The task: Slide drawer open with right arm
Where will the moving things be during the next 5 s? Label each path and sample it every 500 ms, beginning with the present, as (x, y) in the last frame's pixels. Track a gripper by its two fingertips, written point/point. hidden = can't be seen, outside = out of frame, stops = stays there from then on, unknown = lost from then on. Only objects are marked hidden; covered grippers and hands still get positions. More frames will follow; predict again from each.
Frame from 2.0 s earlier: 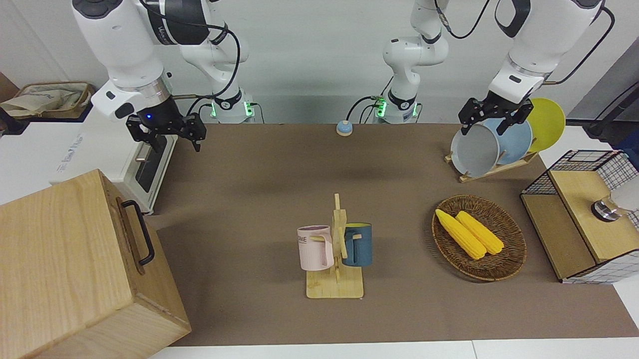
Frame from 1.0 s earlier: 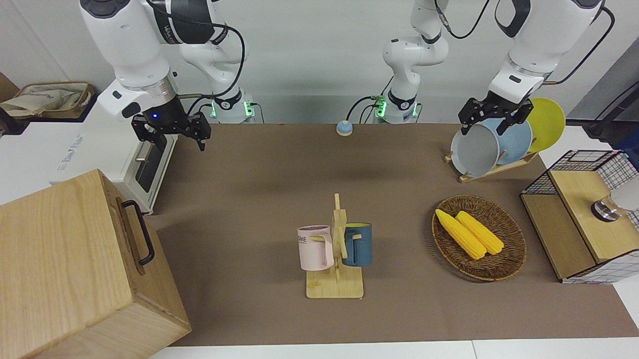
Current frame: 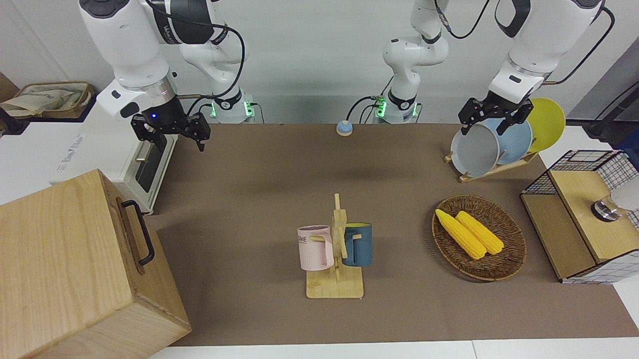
robot's right gripper: (165, 150)/(201, 149) (178, 145)/(216, 149) (196, 141)/(233, 151) (194, 149)/(226, 165) (189, 171)/(215, 187) (180, 193)/(200, 209) (162, 210)/(178, 225) (145, 216)/(160, 230) (142, 226)/(157, 238) (131, 230)/(148, 243) (127, 238)/(136, 244)

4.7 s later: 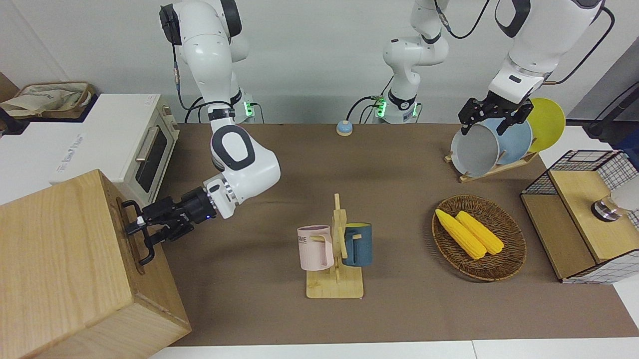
wooden drawer with black handle: (89, 267) (89, 267) (89, 267) (89, 267) (89, 267) (89, 267) (92, 266) (113, 257) (138, 245) (155, 237) (167, 231)
robot's right gripper: (128, 232)/(143, 244) (129, 239)/(136, 244) (129, 239)/(136, 243) (129, 238)/(138, 244) (130, 233)/(146, 245) (135, 240)/(139, 243) (135, 240)/(139, 243) (160, 230)/(163, 233) (187, 217)/(190, 220) (215, 205)/(216, 208) (234, 196)/(235, 200)

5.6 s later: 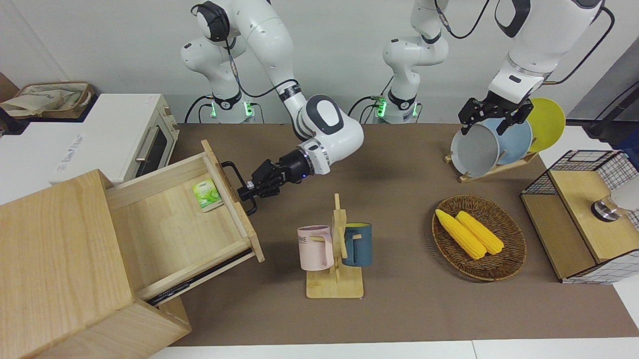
robot's right gripper: (240, 194)/(241, 197) (240, 194)/(241, 197) (242, 185)/(247, 199) (243, 181)/(250, 200) (266, 176)/(271, 194) (268, 173)/(276, 190) (271, 165)/(291, 178) (255, 156)/(286, 165) (233, 144)/(268, 151) (204, 138)/(241, 141) (189, 140)/(226, 140)

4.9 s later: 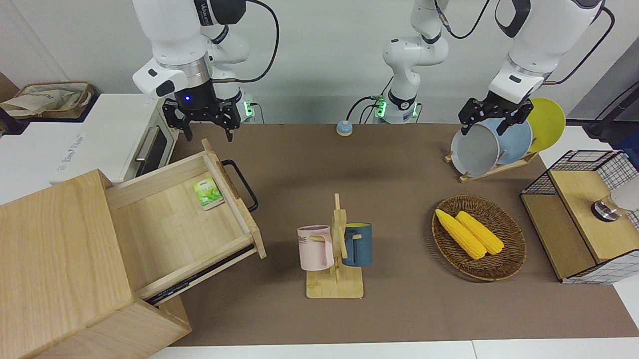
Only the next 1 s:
robot's right gripper: (192, 139)/(229, 140) (174, 146)/(211, 144) (167, 150)/(204, 148)

